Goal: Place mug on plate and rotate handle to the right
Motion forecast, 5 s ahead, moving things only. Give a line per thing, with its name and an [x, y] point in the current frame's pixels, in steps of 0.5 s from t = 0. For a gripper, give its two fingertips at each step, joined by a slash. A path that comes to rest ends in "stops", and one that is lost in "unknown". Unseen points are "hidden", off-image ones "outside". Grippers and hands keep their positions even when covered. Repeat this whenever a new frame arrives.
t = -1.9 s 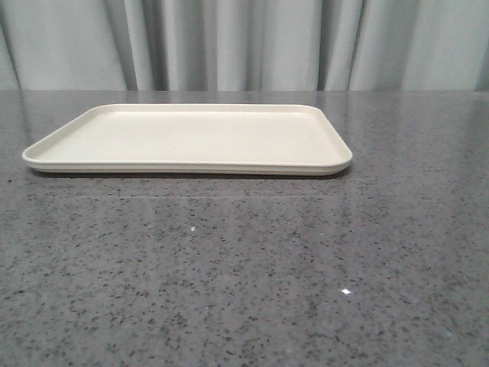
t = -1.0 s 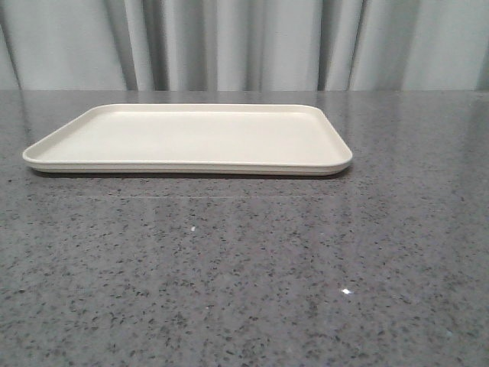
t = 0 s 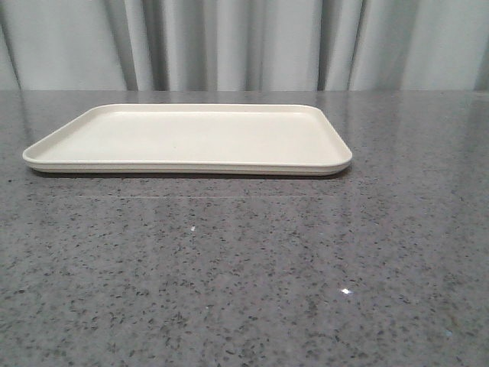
white smiley mug with black handle: hidden hidden hidden hidden hidden [141, 15] [164, 50] [187, 85] [196, 100] [199, 104] [200, 106]
robot's left gripper: outside outside outside outside outside outside outside [140, 33]/[144, 33] [146, 44]/[149, 44] [154, 53]/[157, 53] [157, 53]/[162, 52]

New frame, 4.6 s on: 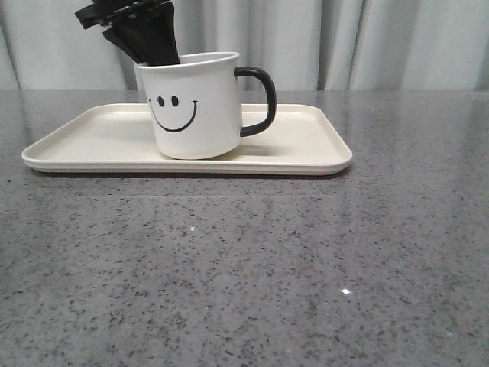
robot's left gripper: [156, 53]/[159, 53] [156, 52]/[165, 51] [156, 37]/[168, 35] outside outside outside stops

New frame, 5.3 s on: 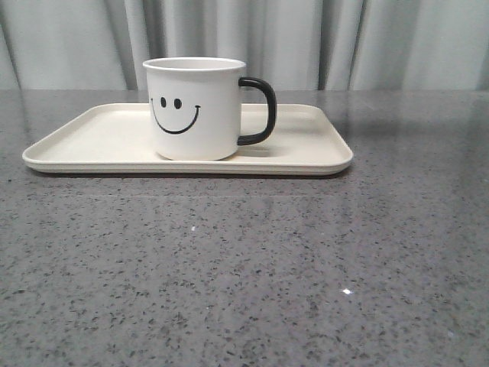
white smiley mug with black handle: [201, 108] [201, 108] [201, 108] [201, 108] [202, 107] [204, 105] [210, 91] [218, 67] [213, 76] [213, 100] [206, 101]
robot's right gripper: outside [185, 24]/[206, 27] [189, 66]/[209, 66] [191, 78]/[210, 77] [191, 99]/[211, 98] [193, 112]/[204, 111] [201, 106]/[205, 106] [205, 48]/[209, 48] [179, 60]/[183, 59] [199, 97]/[203, 95] [192, 97]/[195, 95]

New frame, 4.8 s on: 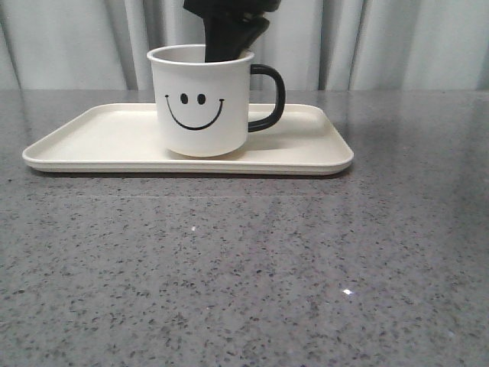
white smiley mug with black handle: [208, 99] [204, 104] [202, 107] stops
robot's right gripper: [192, 97]/[196, 95] [190, 96]/[194, 95] [185, 108]/[189, 107] [185, 108]/[189, 107] [185, 109]/[189, 106] [182, 96]/[191, 92] [166, 13]/[186, 8] outside outside stops

